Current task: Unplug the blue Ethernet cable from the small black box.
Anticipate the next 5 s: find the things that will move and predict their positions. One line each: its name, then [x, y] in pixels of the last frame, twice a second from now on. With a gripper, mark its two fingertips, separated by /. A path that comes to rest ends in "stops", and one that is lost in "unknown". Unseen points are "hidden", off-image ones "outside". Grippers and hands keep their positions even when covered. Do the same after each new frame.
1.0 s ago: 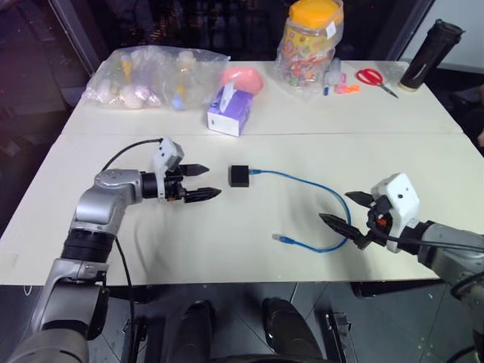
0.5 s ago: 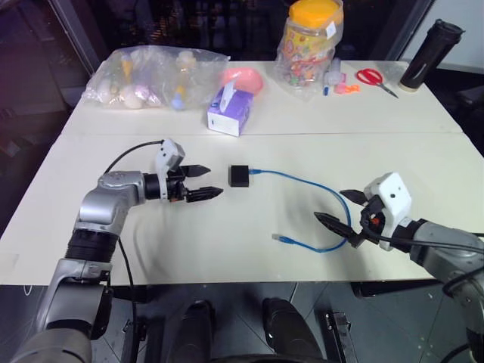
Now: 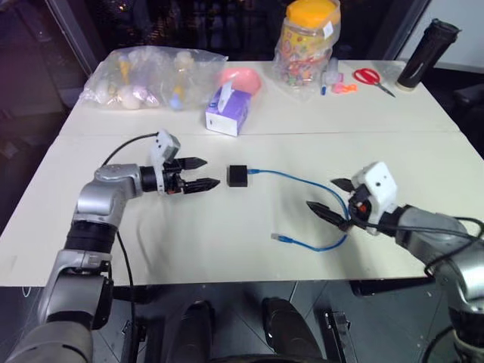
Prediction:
small black box: [237, 176] [235, 177] [227, 178] [228, 160] [230, 141] [229, 133] [235, 130] [238, 140] [239, 144] [237, 141] [245, 146]
blue Ethernet cable: [312, 210] [310, 211] [304, 210] [304, 198] [304, 186] [304, 180] [309, 176] [316, 180] [319, 182] [331, 186] [345, 198]
left gripper: [208, 162]/[221, 181] [191, 166]/[200, 187] [189, 168]/[203, 187] [209, 148]/[218, 160] [230, 129]/[234, 134] [234, 118]/[238, 122] [238, 114]/[241, 117] [241, 123]/[245, 126] [242, 127]/[246, 130] [240, 126]/[244, 129] [249, 133]/[253, 137]
right gripper: [306, 201]/[330, 181] [253, 178]/[265, 155] [244, 179]/[248, 174] [248, 159]/[250, 153] [252, 138]/[252, 131] [255, 130]/[272, 118] [250, 125]/[261, 126] [251, 123]/[255, 121] [249, 127]/[251, 125] [275, 123]/[278, 121] [311, 129]/[314, 125]

